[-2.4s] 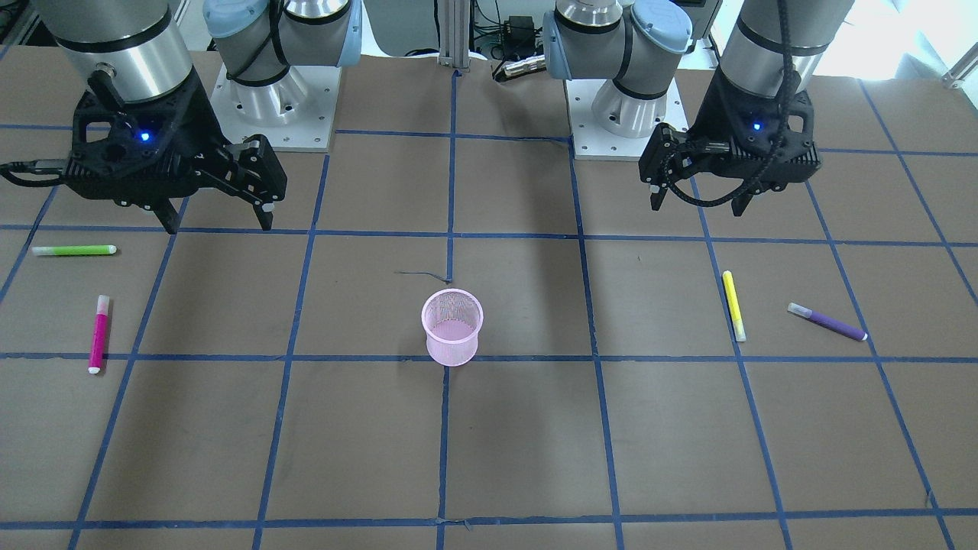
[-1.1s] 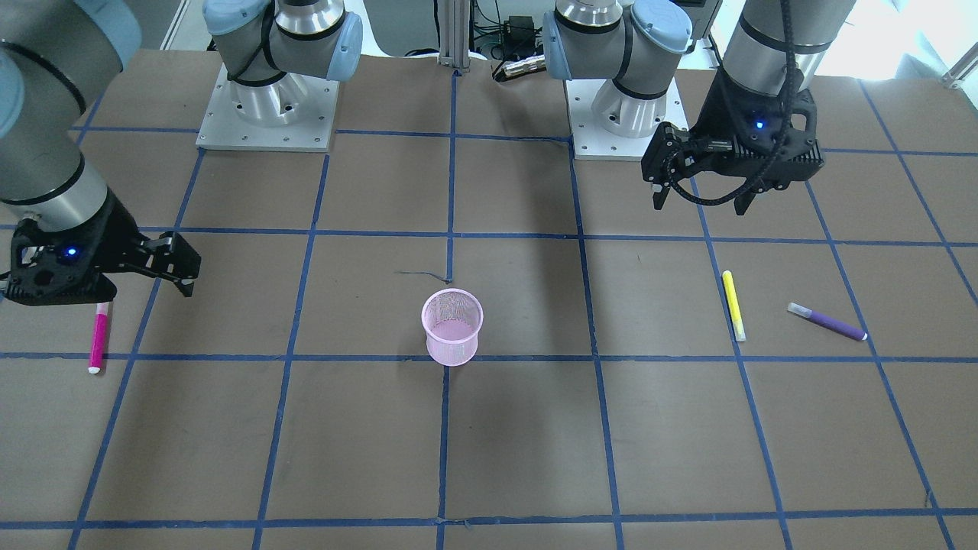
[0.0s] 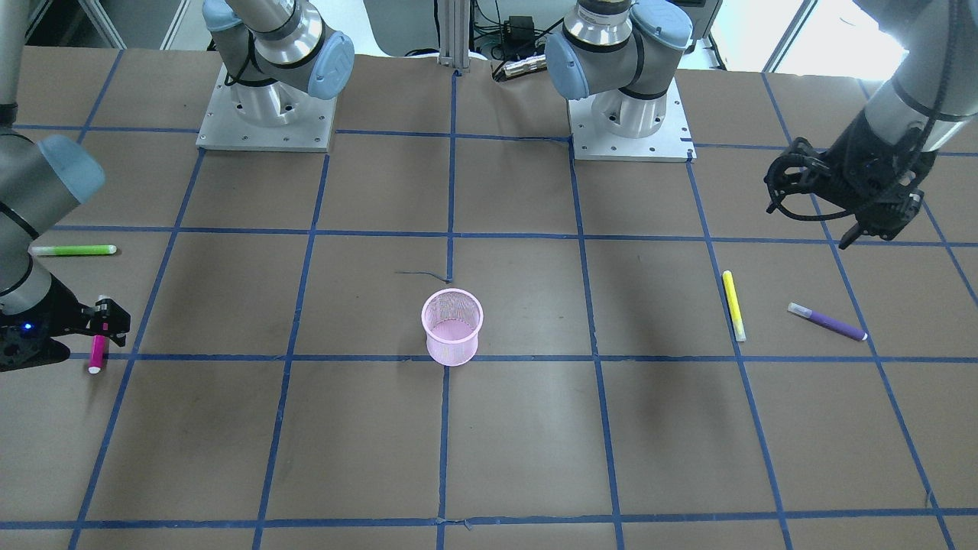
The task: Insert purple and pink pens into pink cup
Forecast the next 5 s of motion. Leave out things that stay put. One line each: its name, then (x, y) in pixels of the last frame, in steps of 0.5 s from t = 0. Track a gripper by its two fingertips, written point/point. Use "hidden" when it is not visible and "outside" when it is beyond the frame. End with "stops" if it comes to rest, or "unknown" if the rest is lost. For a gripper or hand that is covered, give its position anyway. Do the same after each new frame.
pink pen: (99, 335) (89, 337) (78, 340) (113, 342) (260, 342) (363, 341) (399, 336) (434, 332) (456, 330) stops
purple pen: (827, 321) (827, 321) (827, 321) (827, 321) (827, 321) (827, 321) (828, 323) (829, 325) (822, 320) (805, 309) (787, 297)
robot's left gripper: (834, 244)/(768, 212) (861, 285)/(818, 237) (873, 333)/(855, 282) (867, 355)/(867, 310) (857, 346)/(859, 307) (852, 351)/(853, 318) (854, 353)/(854, 324) (861, 343)/(861, 339) (871, 337)/(870, 334) (874, 315)/(873, 311) (807, 292)/(805, 288)
robot's right gripper: (121, 342)/(61, 352) (118, 349)/(77, 357) (102, 355)/(90, 357) (91, 368)/(77, 371) (251, 385)/(236, 389) (402, 338)/(389, 340) (443, 326)/(430, 327) (453, 343)/(440, 344) (466, 347)/(454, 348) (467, 346)/(451, 347) (461, 355)/(399, 354)

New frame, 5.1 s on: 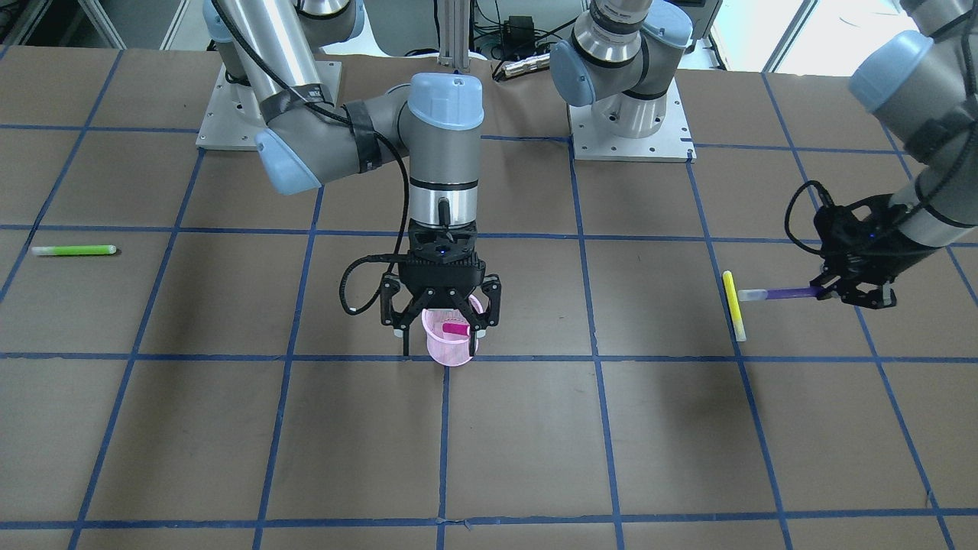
purple pen: (782, 293) (617, 289) (559, 292) (510, 295) (470, 300) (467, 309) stops
robot's left gripper: (776, 287)/(774, 283) (649, 271)/(646, 267) (573, 266)/(570, 263) (524, 263)/(521, 259) (514, 276)/(512, 273) (511, 285)/(509, 282) (510, 288)/(507, 284) (516, 304)/(491, 264) (545, 284)/(504, 245) (628, 249)/(556, 232) (727, 210)/(647, 206)
robot's right gripper: (431, 360)/(362, 356) (285, 358)/(214, 347) (245, 300)/(170, 291) (251, 228)/(175, 224) (253, 214)/(176, 215) stops

